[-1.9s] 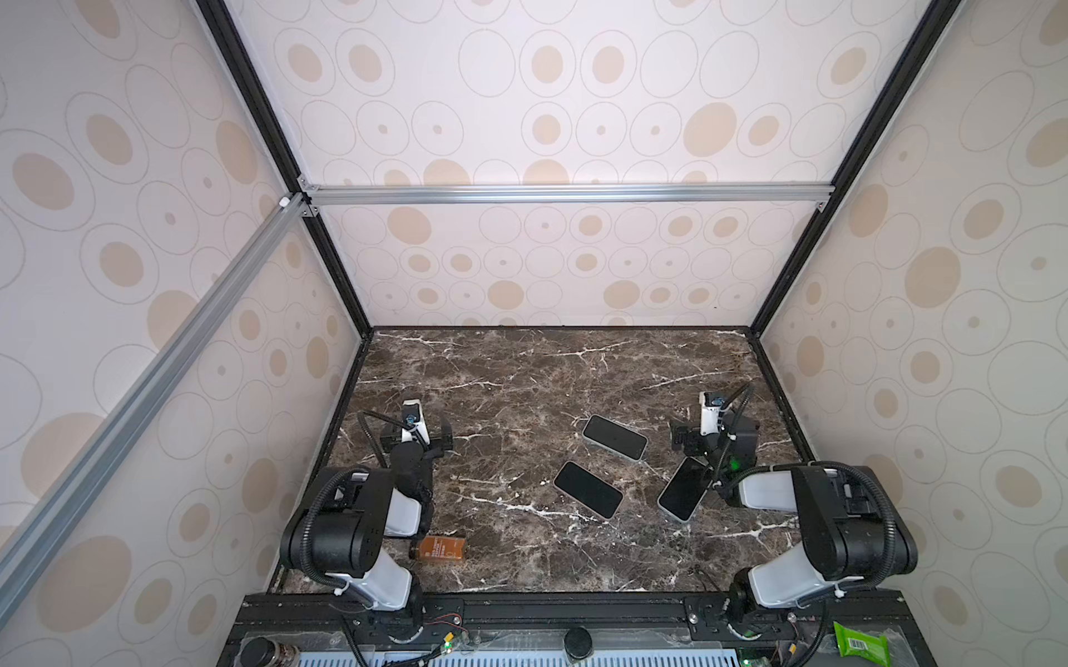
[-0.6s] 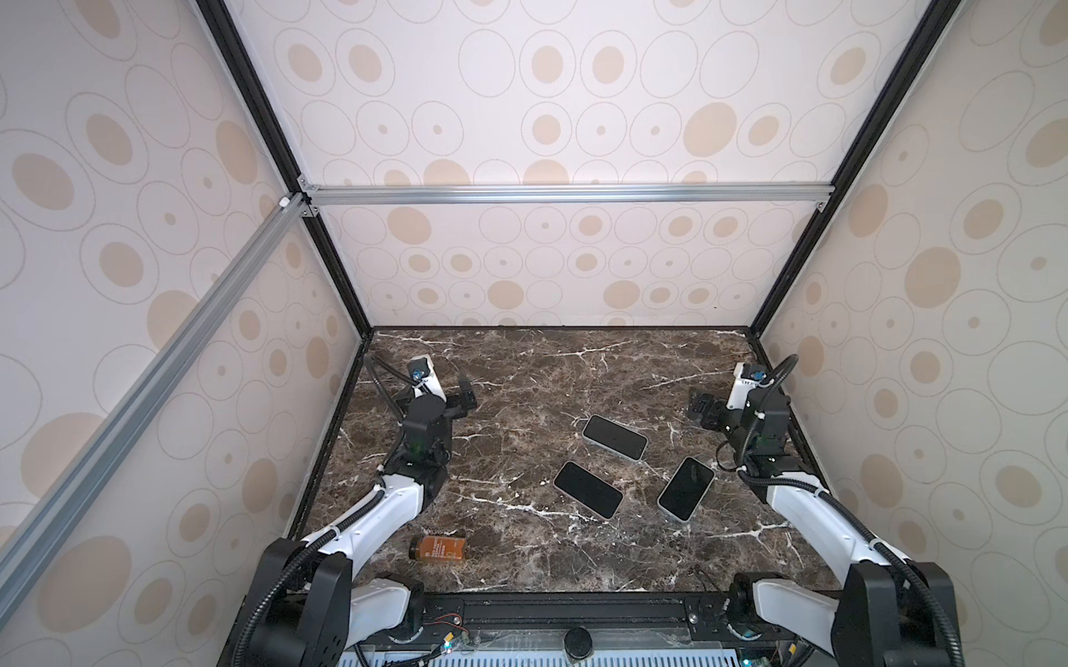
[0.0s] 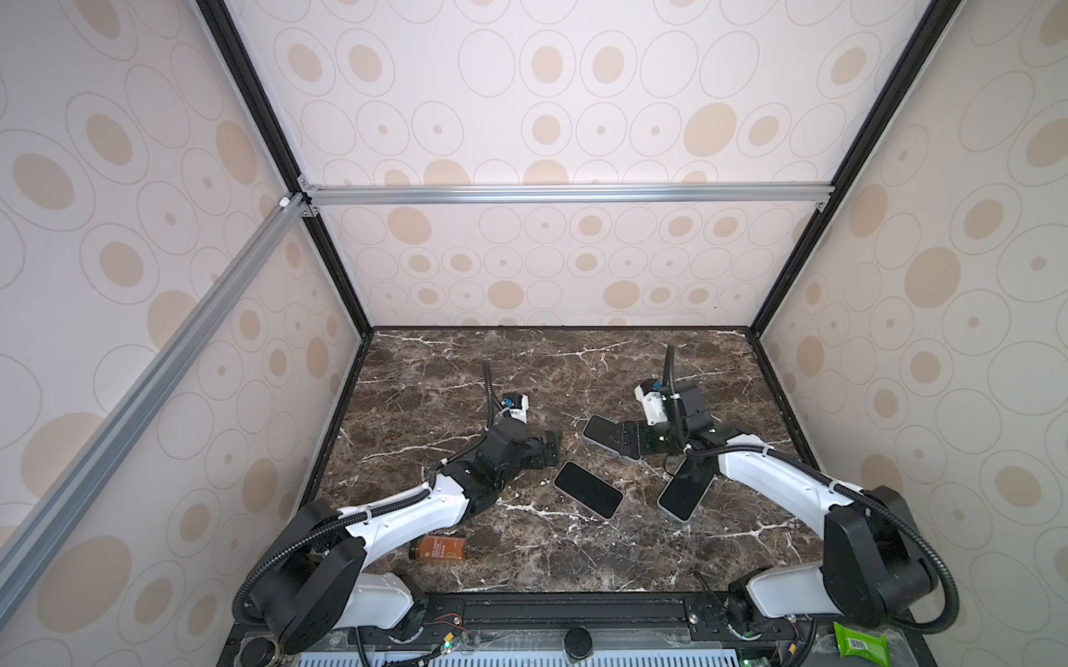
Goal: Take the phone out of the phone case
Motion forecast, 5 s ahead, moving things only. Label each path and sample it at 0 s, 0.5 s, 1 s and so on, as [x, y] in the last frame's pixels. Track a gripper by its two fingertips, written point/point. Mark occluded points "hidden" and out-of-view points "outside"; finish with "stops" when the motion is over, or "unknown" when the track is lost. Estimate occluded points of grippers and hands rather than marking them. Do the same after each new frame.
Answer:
blue phone with black screen: [616, 439] [616, 439] [616, 439] [616, 439] [616, 439] [616, 440] [637, 439] [641, 437] [635, 438] [632, 435] [636, 419]
light blue phone case: [616, 439] [616, 439] [616, 439] [616, 439] [616, 439] [616, 440] [637, 439] [641, 437] [635, 438] [632, 435] [636, 419]
robot's left gripper: [523, 434]/[561, 432] [518, 439]/[551, 434] [509, 433]/[537, 423] [508, 432]/[536, 423] [506, 434]/[535, 424] [511, 427]/[542, 419] [561, 437]/[592, 435] [604, 444]/[628, 444] [619, 450]/[635, 449] [624, 448]/[631, 448] [628, 435]/[631, 435]
robot's right gripper: [609, 438]/[642, 434] [599, 449]/[631, 432] [597, 446]/[622, 424] [592, 444]/[614, 421] [591, 443]/[611, 421] [593, 437]/[615, 423] [627, 420]/[652, 428] [632, 415]/[651, 431] [629, 414]/[646, 434] [627, 411]/[642, 432] [636, 391]/[654, 414]

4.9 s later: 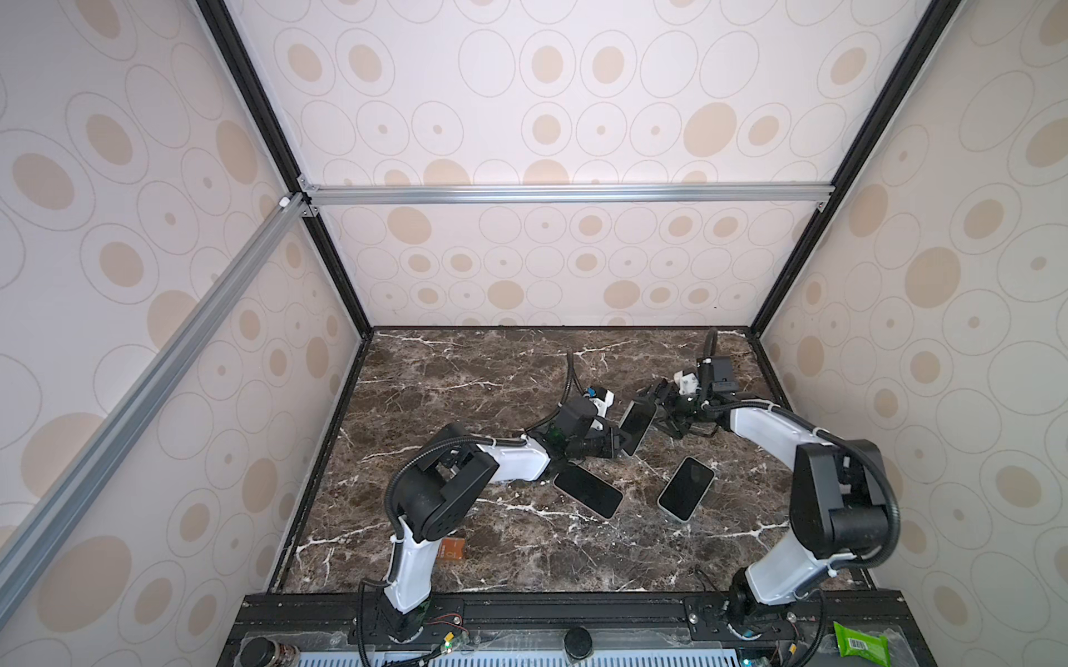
blue phone with black screen: [637, 425] [627, 377] [609, 377] [606, 399] [611, 416] [612, 418] [614, 421] [610, 408] stops
light blue phone case: [637, 425] [627, 377] [609, 377] [606, 398] [611, 414] [612, 416] [614, 419] [610, 407] stops
robot's left gripper: [629, 438]/[631, 438] [621, 397]/[623, 397] [588, 388]/[591, 389] [583, 420]/[584, 423] stops
robot's right gripper: [633, 398]/[650, 421] [667, 369]/[693, 382] [658, 378]/[679, 370] [654, 387]/[658, 360] [635, 409]/[630, 390] [629, 402]/[625, 390] [623, 397]/[621, 390] [623, 387]/[620, 376] [632, 407]/[626, 386] [633, 402]/[627, 378] [628, 397]/[623, 380]

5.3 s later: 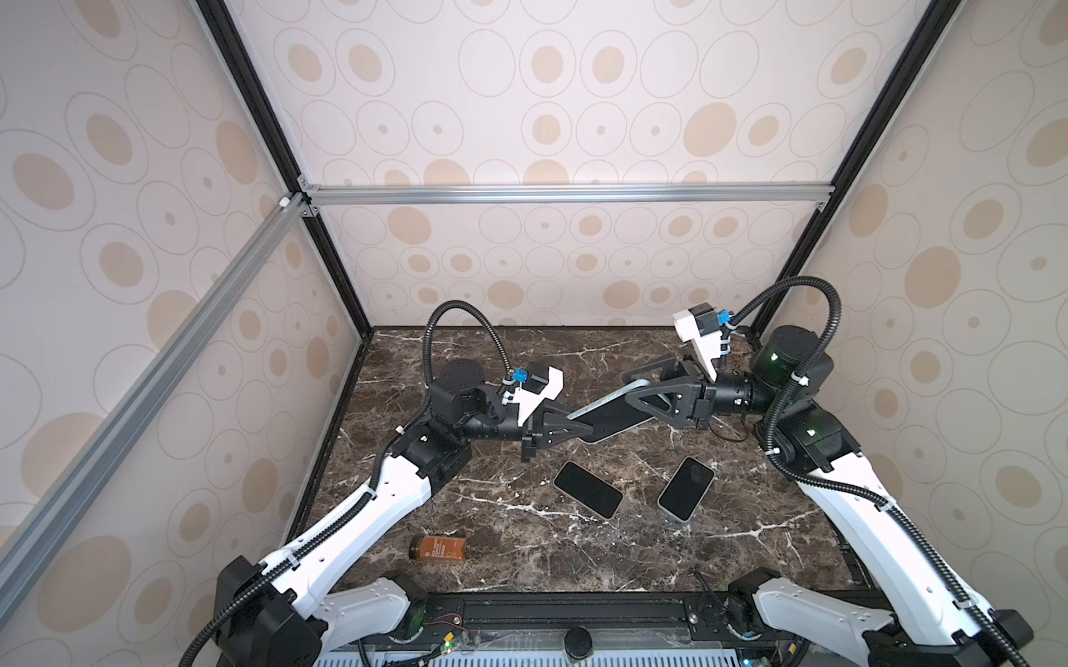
blue phone with black screen: [614, 412] [614, 412] [613, 411] [612, 411] [610, 410] [607, 406] [602, 398] [596, 378] [593, 355] stops
light blue phone case: [614, 410] [614, 410] [613, 410] [612, 409] [610, 408] [607, 404] [602, 396] [596, 377] [593, 355] stops
robot's left gripper: [590, 425]/[590, 429] [590, 426]/[590, 429] [588, 422]/[588, 425] [588, 422]/[588, 425] [584, 420]/[585, 424] [581, 415]/[582, 418] [578, 407]/[579, 411] [574, 400]/[576, 404] [579, 382]/[580, 384] stops
robot's right gripper: [627, 397]/[622, 380] [623, 394]/[619, 382] [622, 388]/[619, 379] [621, 386]/[619, 379] [618, 384]/[616, 378] [614, 379]/[612, 373] [614, 367]/[613, 362] [654, 369]/[664, 351] [627, 379]/[630, 361] [602, 384]/[600, 366] [595, 391]/[591, 377]

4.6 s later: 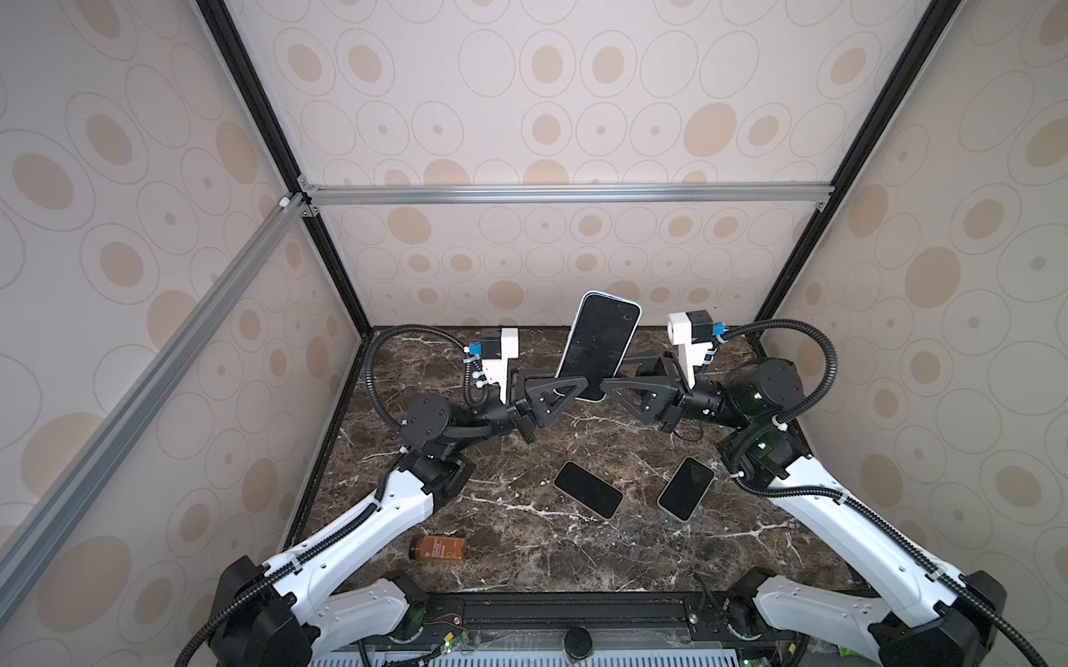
blue phone with black screen: [597, 347] [600, 352] [603, 356] [608, 360] [633, 368] [639, 377] stops
light blue phone case: [597, 347] [600, 352] [603, 356] [608, 360] [633, 367] [639, 375] stops
robot's left gripper: [584, 378]/[585, 381] [588, 383]/[588, 386] [588, 387]/[588, 390] [590, 388]/[590, 391] [564, 343]/[583, 374] [583, 340]/[608, 375] [613, 352]/[633, 380] [620, 346]/[636, 367] stops
robot's right gripper: [603, 386]/[600, 369] [594, 392]/[591, 379] [594, 393]/[591, 384] [594, 388]/[593, 385] [622, 394]/[623, 390] [637, 397]/[639, 393] [641, 394]/[643, 390] [636, 400]/[638, 396] stops

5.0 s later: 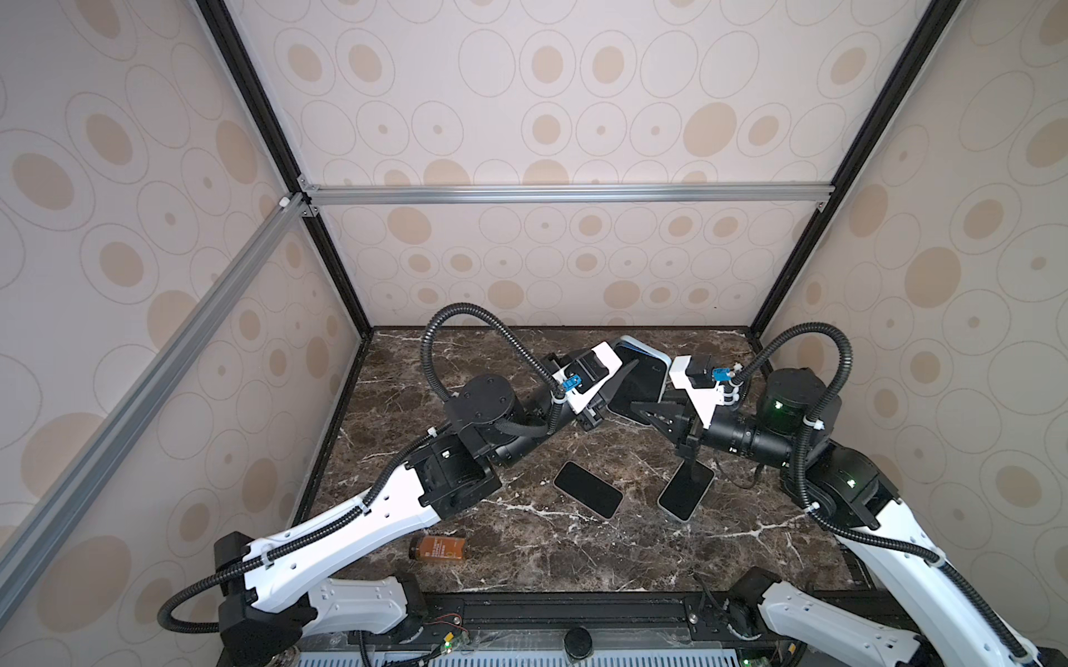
blue phone with black screen: [637, 384] [641, 387] [639, 395] [631, 404] [621, 408] [614, 412] [602, 415] [596, 421] [596, 426] stops
light blue phone case: [637, 380] [643, 383] [640, 390] [633, 399] [623, 403] [615, 407] [602, 410] [596, 416] [596, 421] stops
robot's left gripper: [623, 344]/[637, 362] [629, 348]/[642, 366] [624, 357]/[635, 376] [615, 382]/[619, 405] [614, 399]/[615, 421] [608, 406]/[608, 410] [592, 393]/[593, 396] [600, 426]/[600, 429] stops
robot's right gripper: [632, 405]/[634, 401] [636, 408]/[638, 404] [635, 413]/[637, 408] [629, 430]/[630, 425] [619, 428]/[620, 423] [617, 433]/[618, 427] [639, 414]/[648, 389] [611, 414]/[619, 395] [607, 414]/[615, 396] stops

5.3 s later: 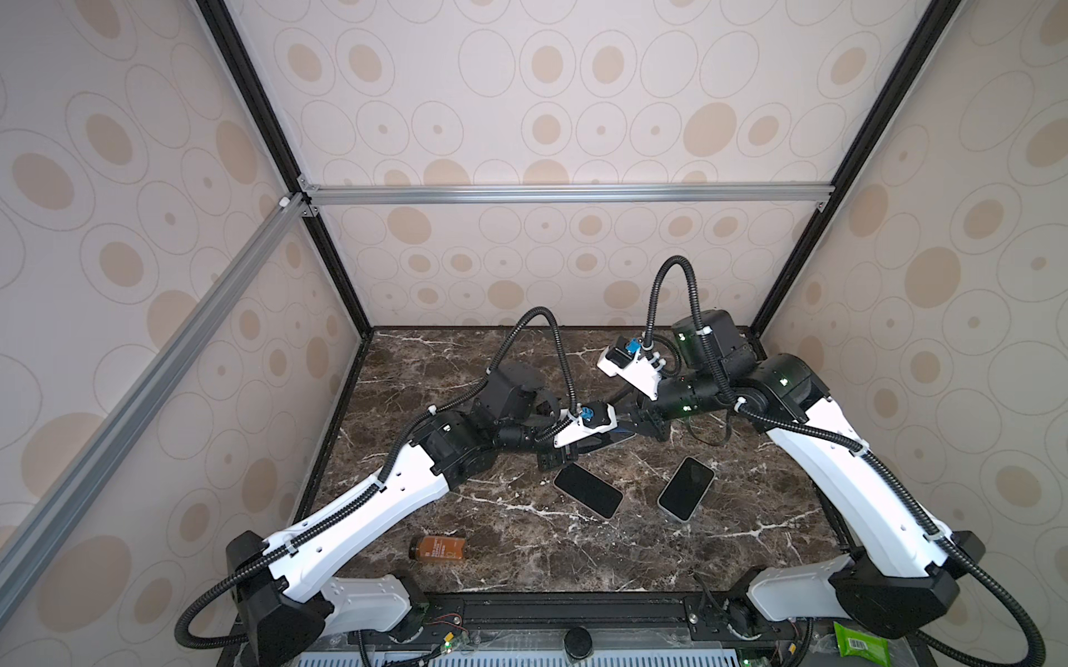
blue phone with black screen: [599, 434] [593, 433] [580, 429] [544, 434] [516, 434] [504, 443] [505, 458] [506, 465] stops
light blue phone case: [599, 427] [602, 415] [613, 400] [618, 422] [583, 443] [569, 449] [561, 455] [558, 460] [555, 464] stops
robot's left gripper: [599, 436]/[600, 439] [603, 428]/[603, 432] [580, 412]/[582, 415] [546, 422]/[548, 423] [516, 420]/[518, 420] [502, 430]/[504, 430] [503, 447]/[505, 447] [505, 453]/[506, 453] [504, 457]/[505, 456] [502, 459]/[505, 457] [497, 465]/[508, 458]
robot's right gripper: [602, 419]/[604, 411] [614, 394]/[615, 392] [637, 378]/[639, 377] [641, 402]/[643, 402] [603, 420]/[605, 420] [585, 430]/[587, 431] [576, 434]/[579, 434] [577, 438]/[579, 438] [573, 443]/[575, 444] stops

